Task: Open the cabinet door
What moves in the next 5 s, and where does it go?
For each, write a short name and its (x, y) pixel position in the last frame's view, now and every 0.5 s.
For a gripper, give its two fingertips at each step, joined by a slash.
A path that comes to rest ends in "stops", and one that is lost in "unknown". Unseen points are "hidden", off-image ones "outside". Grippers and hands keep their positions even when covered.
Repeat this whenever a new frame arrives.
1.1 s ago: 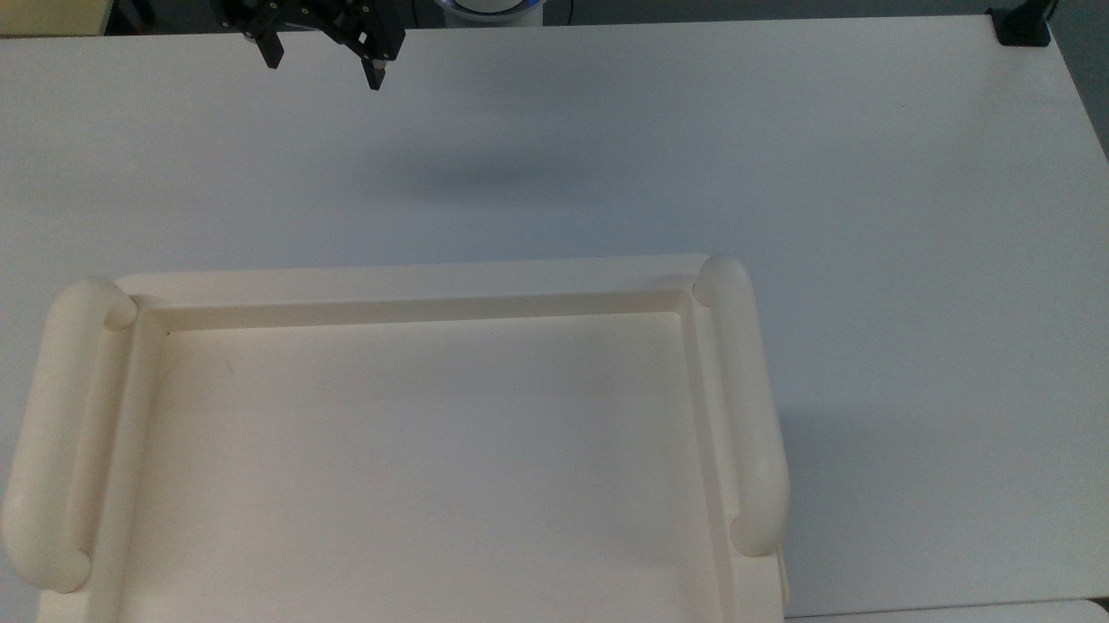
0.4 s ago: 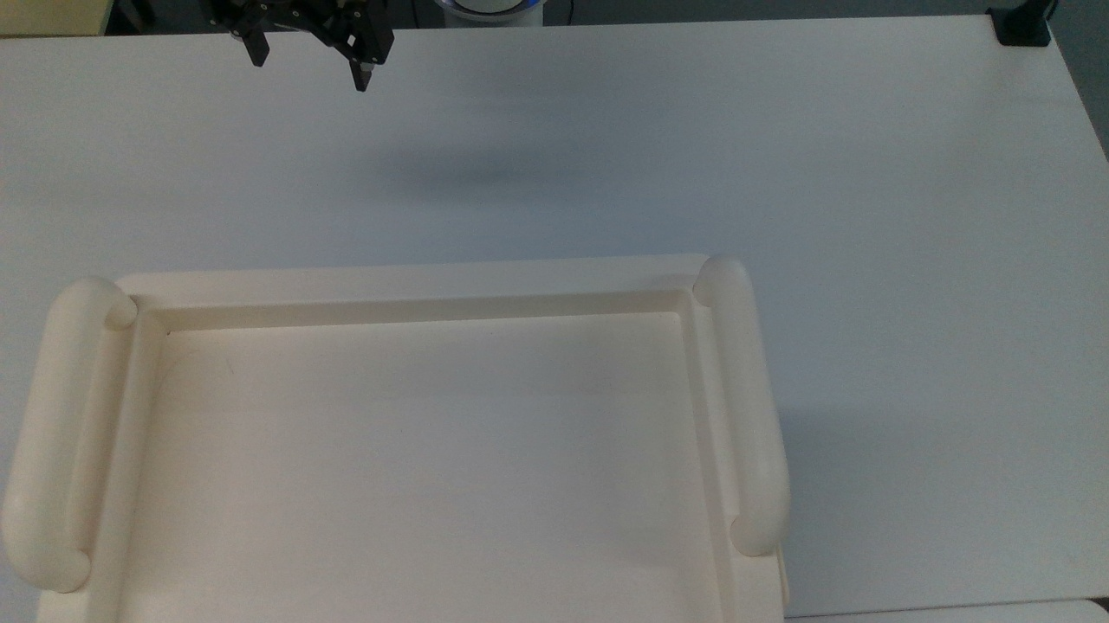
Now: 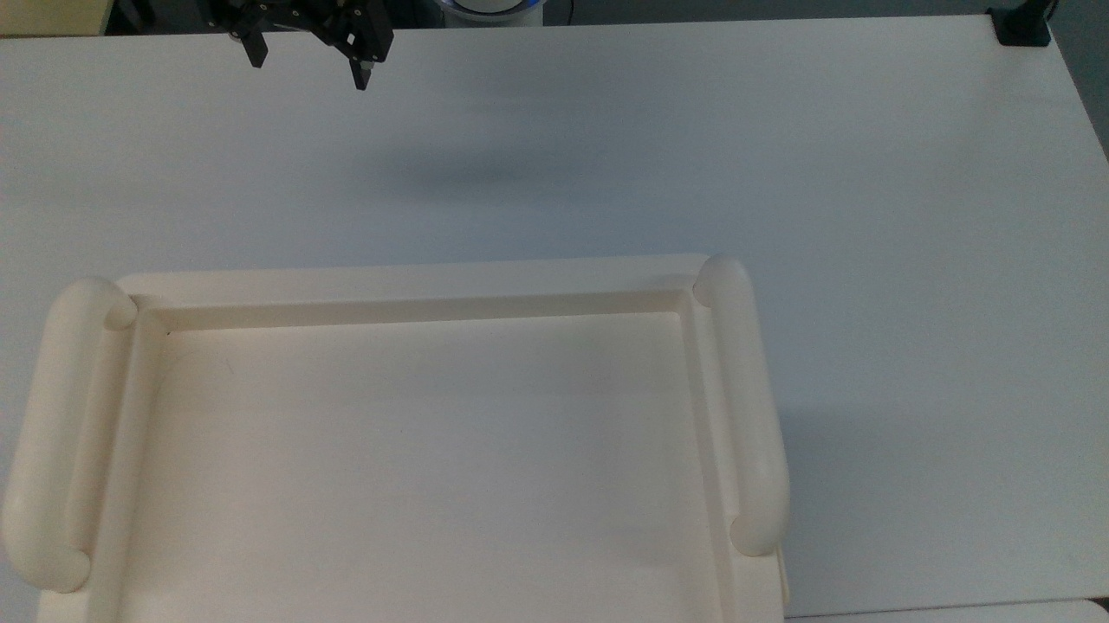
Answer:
gripper: (271, 66)/(364, 86) (271, 66)/(364, 86) (271, 66)/(364, 86) (296, 99)/(389, 109) (320, 153)/(420, 158) (431, 222)/(546, 219) (479, 293)/(597, 291) (531, 305)/(658, 299) (515, 272)/(648, 270) (512, 284)/(636, 285) (563, 322)/(637, 323)

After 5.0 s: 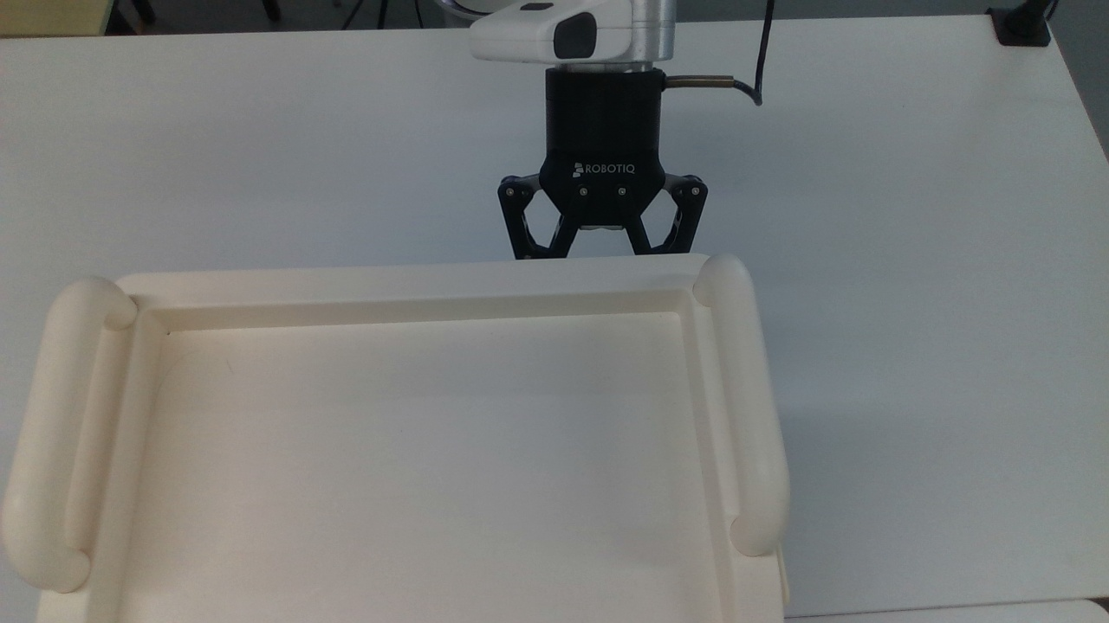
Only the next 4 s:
white cabinet door: hidden hidden hidden hidden hidden (430, 291) (385, 243) (304, 207) (251, 202)
gripper: (563, 322)/(637, 323) (587, 325)/(619, 326) (575, 333)/(622, 335) (590, 346)/(623, 347) (600, 342)/(620, 343) (577, 276)/(595, 278) (472, 153)/(506, 158) (335, 68)/(427, 81) (308, 40)/(403, 52)

